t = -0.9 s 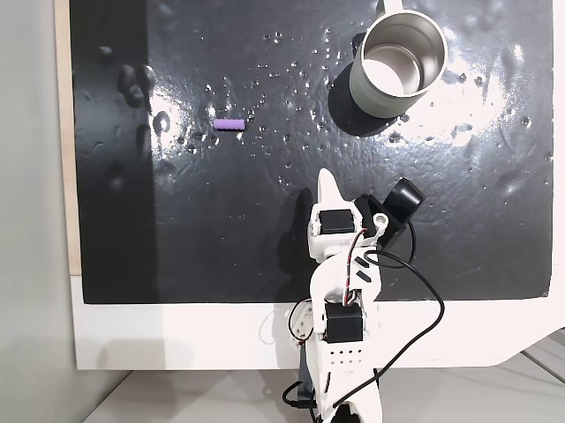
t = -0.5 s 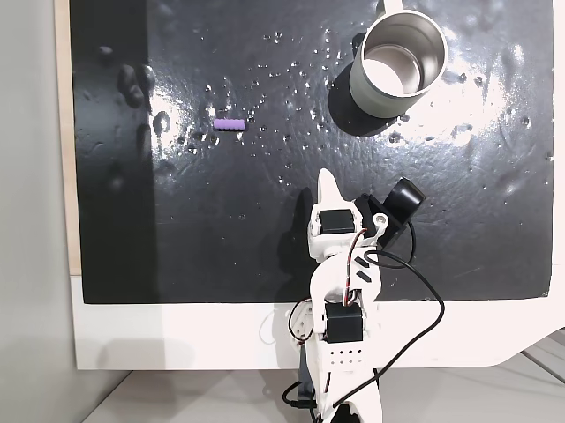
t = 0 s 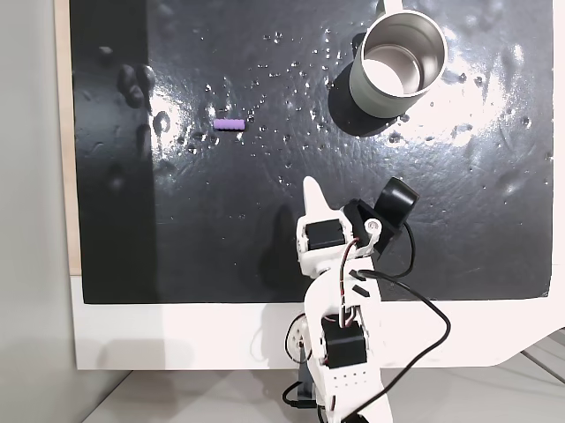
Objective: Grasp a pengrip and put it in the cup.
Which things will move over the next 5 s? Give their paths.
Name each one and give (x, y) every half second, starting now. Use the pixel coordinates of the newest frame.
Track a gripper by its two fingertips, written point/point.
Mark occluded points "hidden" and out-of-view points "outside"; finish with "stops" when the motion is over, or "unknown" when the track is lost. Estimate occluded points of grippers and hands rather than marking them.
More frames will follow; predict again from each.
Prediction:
gripper: (314, 181)/(314, 181) (277, 153)/(277, 153) (230, 125)/(230, 125) (237, 133)/(246, 104) (234, 123)/(249, 79) (231, 138)/(243, 101) (229, 139)/(239, 107) (227, 134)/(227, 133) (198, 99)/(198, 97) (275, 81)/(276, 80) (369, 53)/(370, 52)

